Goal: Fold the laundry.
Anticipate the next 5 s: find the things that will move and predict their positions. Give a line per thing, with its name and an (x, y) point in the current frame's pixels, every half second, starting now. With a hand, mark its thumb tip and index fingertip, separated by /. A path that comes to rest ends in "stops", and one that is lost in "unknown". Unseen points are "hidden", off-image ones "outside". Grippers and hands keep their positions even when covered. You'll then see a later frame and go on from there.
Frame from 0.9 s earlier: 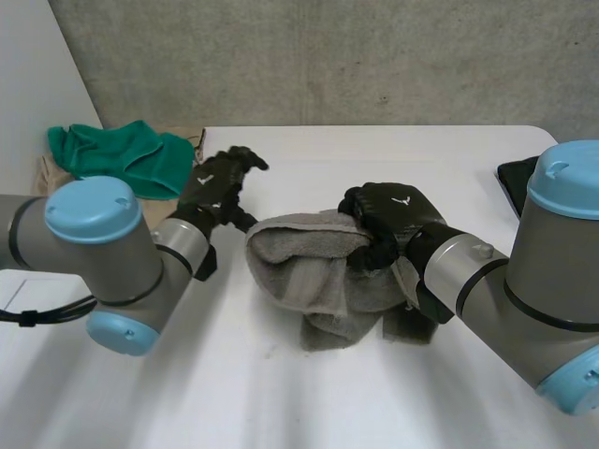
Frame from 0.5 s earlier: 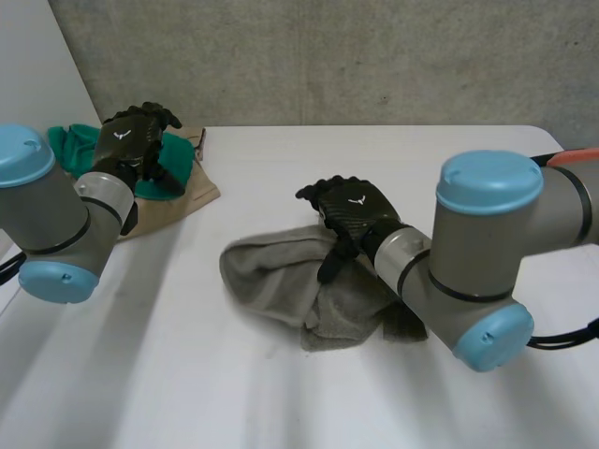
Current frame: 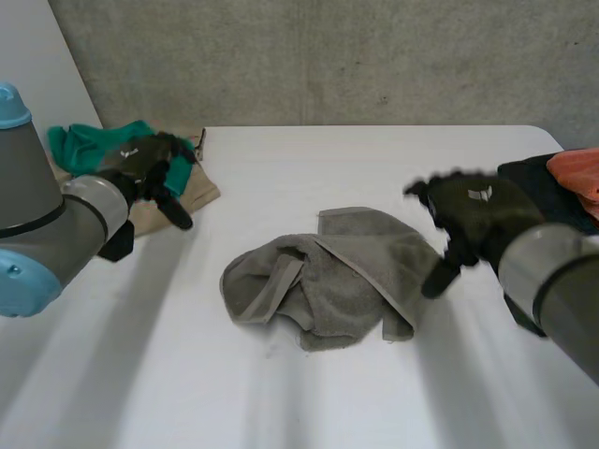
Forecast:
grey towel: (329, 279) (329, 272) (333, 242) (335, 228) (329, 236) (276, 241) (276, 42) (284, 177) (291, 211) stops
left robot hand: (188, 225)/(196, 160) (193, 255)/(205, 194) (218, 278)/(230, 222) (236, 294)/(249, 239) (216, 260)/(222, 219) (148, 152)/(150, 131) outside (148, 243)/(154, 227) (129, 249)/(138, 231) (124, 246)/(134, 226) (122, 244)/(131, 224)
right robot hand: (428, 293)/(405, 193) (400, 298)/(404, 233) (395, 143)/(392, 110) (383, 89)/(378, 59) (412, 99)/(405, 71) (451, 232)/(435, 213) (465, 21)/(461, 4) (437, 220)/(425, 199) (436, 275)/(417, 224) (461, 298)/(444, 251) (458, 275)/(444, 244)

